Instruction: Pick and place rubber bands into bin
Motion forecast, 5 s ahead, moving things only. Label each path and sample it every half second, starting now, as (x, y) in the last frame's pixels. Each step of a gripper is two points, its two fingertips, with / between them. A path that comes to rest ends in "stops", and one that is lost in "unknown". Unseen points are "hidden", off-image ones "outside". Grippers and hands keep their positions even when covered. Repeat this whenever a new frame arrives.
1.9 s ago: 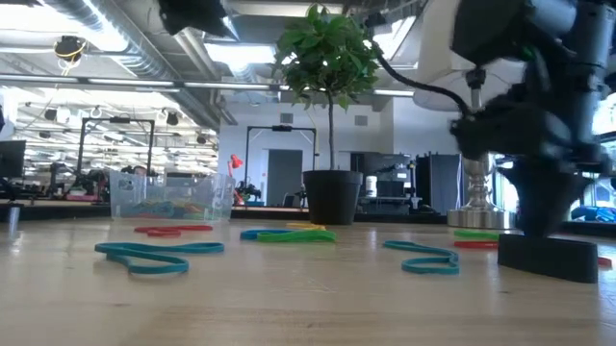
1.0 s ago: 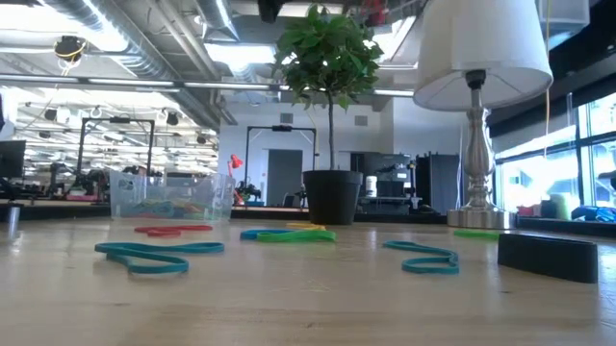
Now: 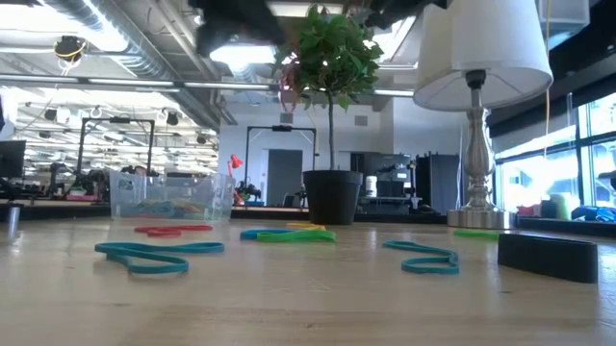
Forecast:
red rubber band: (289, 85) (255, 112) (222, 140) (195, 166) (191, 186) (187, 207) stops
robot's left gripper: (284, 43)/(284, 42) (194, 91)/(194, 91) (187, 118)/(187, 118) (187, 152)/(187, 152) (191, 170)/(195, 170) (196, 98)/(199, 93) (146, 66)/(146, 66) outside outside outside outside
robot's right gripper: (373, 12)/(380, 29) (366, 5)/(374, 25) (364, 4)/(372, 24) (364, 4)/(372, 24) (364, 4)/(372, 24) (362, 2)/(370, 22) outside/(376, 18) (490, 86)/(485, 98) (509, 88)/(505, 112) (502, 78)/(497, 105) (496, 69)/(490, 97)

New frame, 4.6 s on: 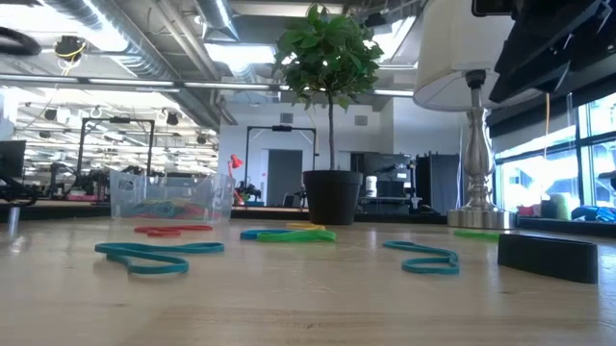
green rubber band: hidden hidden (129, 116) (143, 142) (160, 174) (173, 200) (170, 205) stops
robot's left gripper: outside outside (116, 98)/(116, 98) (195, 130)/(195, 130) (180, 179)/(180, 179) (181, 171)/(184, 170) (204, 108)/(208, 103) (123, 76)/(127, 70) outside outside outside
robot's right gripper: (499, 74)/(494, 101) (495, 68)/(490, 97) (477, 37)/(472, 73) (439, 64)/(445, 91) (427, 69)/(440, 96) (429, 76)/(445, 102) (513, 128)/(513, 129) (506, 113)/(506, 114) (508, 101)/(507, 104) stops

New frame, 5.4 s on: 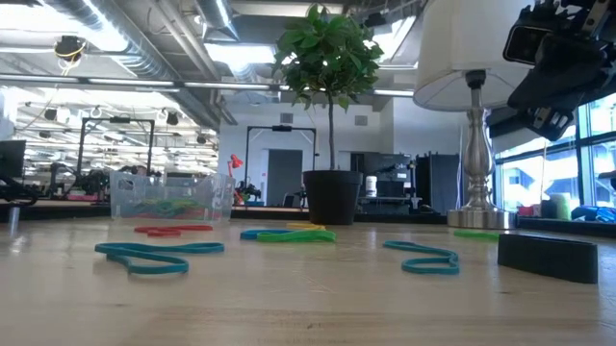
thin dark rubber band: hidden hidden hidden hidden hidden hidden hidden hidden (156, 106) (180, 145) (182, 189)
robot's left gripper: outside (82, 140)/(82, 140) (178, 99)/(178, 99) (135, 97)/(135, 97) outside outside outside outside (108, 104)/(108, 104) (193, 122)/(193, 122) (186, 176)/(185, 177)
robot's right gripper: (511, 100)/(510, 103) (505, 94)/(505, 97) (484, 96)/(484, 99) (476, 99)/(476, 101) (476, 99)/(476, 101) (477, 99)/(476, 102) (477, 99)/(476, 102) (477, 99)/(476, 102) (476, 99)/(476, 101) (474, 99)/(473, 101) (469, 100)/(469, 103)

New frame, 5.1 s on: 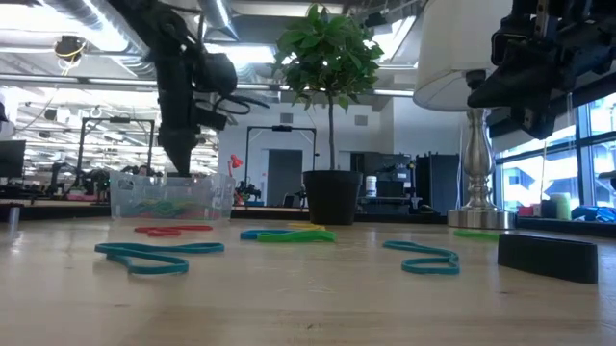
wide black rubber band: (548, 258) (548, 258) (548, 258) (548, 258) (548, 258) (548, 258) (470, 204) (313, 96) (306, 32) (315, 21) (316, 20)
robot's left gripper: (186, 175)/(186, 177) (200, 127)/(201, 128) (212, 67)/(212, 67) (208, 67)/(208, 66) (171, 95)/(171, 95) (155, 78)/(155, 78) (154, 66)/(153, 66) (188, 62)/(179, 49) (230, 36)/(225, 13) (263, 32)/(262, 11) (265, 23)/(265, 21)
robot's right gripper: (468, 101)/(468, 103) (468, 101)/(468, 103) (475, 115)/(475, 117) (470, 78)/(470, 79) (468, 87)/(469, 88) (522, 199)/(542, 205) (509, 256)/(511, 257) (303, 107)/(303, 108) (250, 12)/(250, 12) (247, 10)/(247, 11) (249, 14)/(249, 15)

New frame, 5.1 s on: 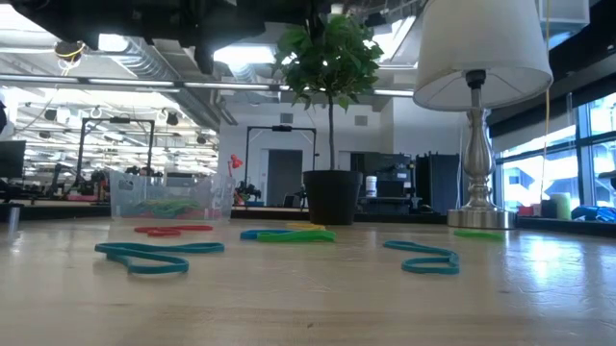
wide black rubber band: (316, 19) (265, 70) (214, 120) (163, 170) (157, 192) (159, 202) stops
robot's left gripper: (265, 25)/(265, 24) (263, 37)/(263, 37) (212, 103)/(212, 102) (166, 178)/(166, 178) (164, 199)/(169, 198) (179, 157)/(184, 156) (206, 113)/(206, 113) (264, 135)/(264, 135) (274, 217)/(273, 222) (270, 237)/(270, 237) (285, 205)/(285, 205)
robot's right gripper: (249, 15)/(249, 15) (250, 17)/(255, 29) (264, 43)/(271, 56) (263, 42)/(272, 56) (262, 37)/(271, 51) (314, 79)/(315, 80) (383, 128)/(383, 128) (455, 130)/(455, 130) (463, 128)/(462, 128) stops

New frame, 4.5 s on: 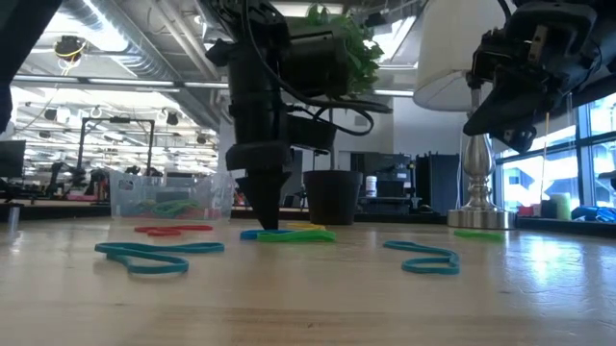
blue rubber band: (269, 235) (269, 235) (269, 235) (263, 229) (234, 202) (205, 175) (194, 187) (190, 202) stops
robot's left gripper: (270, 237)/(270, 237) (285, 205)/(285, 205) (283, 217)/(284, 221) (274, 232)/(274, 232) (232, 128)/(232, 128) (205, 141)/(205, 141) (198, 190)/(198, 190) (197, 186)/(202, 186) (220, 121)/(224, 121) (268, 84)/(268, 84) (282, 121)/(282, 121)
robot's right gripper: (465, 129)/(465, 130) (466, 131)/(466, 131) (466, 131)/(466, 132) (465, 130)/(465, 130) (458, 128)/(458, 128) (449, 123)/(449, 123) (444, 124)/(444, 125) (443, 125)/(443, 125) (446, 130)/(446, 131) (448, 129)/(448, 129) (453, 131)/(453, 132)

